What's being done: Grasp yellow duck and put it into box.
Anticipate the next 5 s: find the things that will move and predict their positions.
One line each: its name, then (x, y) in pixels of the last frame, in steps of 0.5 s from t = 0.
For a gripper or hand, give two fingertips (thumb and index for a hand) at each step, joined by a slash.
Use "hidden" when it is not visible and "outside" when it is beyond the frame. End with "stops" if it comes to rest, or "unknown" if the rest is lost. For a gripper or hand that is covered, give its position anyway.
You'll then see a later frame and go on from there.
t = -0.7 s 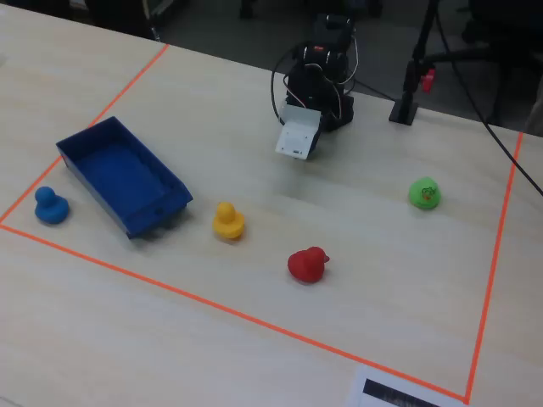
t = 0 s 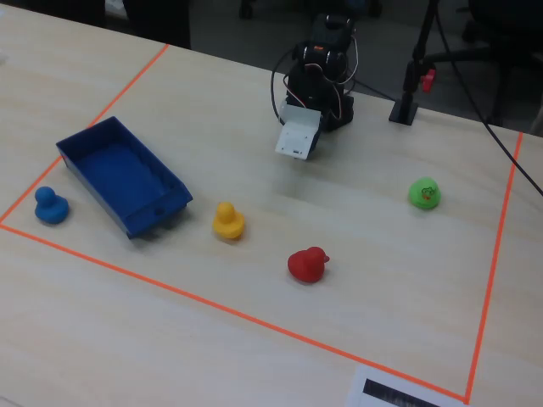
yellow rubber duck: (228, 221) (228, 221) (228, 221) (228, 221) (228, 221) (228, 221) (228, 221) (228, 221) (228, 221) (218, 214) (218, 193)
human hand: outside outside outside outside outside (21, 4)/(14, 16) (39, 10)/(31, 25) (42, 12)/(36, 26) (41, 11)/(32, 26) (42, 8)/(34, 22) (44, 6)/(36, 21)
gripper: (298, 159)/(299, 159) (298, 159)/(299, 159) (298, 159)/(299, 159) (298, 159)/(299, 159) (289, 167)/(289, 167) (248, 175)/(264, 180) (222, 191)/(249, 203) (205, 201)/(231, 216) (200, 206)/(226, 221) (200, 206)/(205, 209) (195, 193)/(198, 195)

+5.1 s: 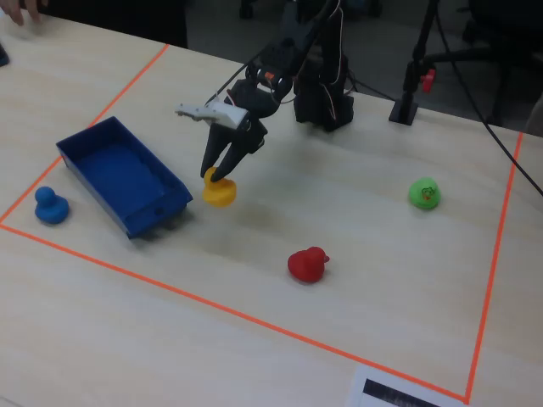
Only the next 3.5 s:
yellow rubber duck: (219, 188) (132, 145) (137, 159) (131, 167) (134, 195) (135, 202) stops
gripper: (199, 184)/(203, 185) (126, 136)/(126, 137) (113, 142)/(112, 143) (121, 156)/(121, 158) (110, 147)/(103, 156) (217, 129)/(218, 130) (298, 159)/(298, 159) (299, 159)/(299, 159)

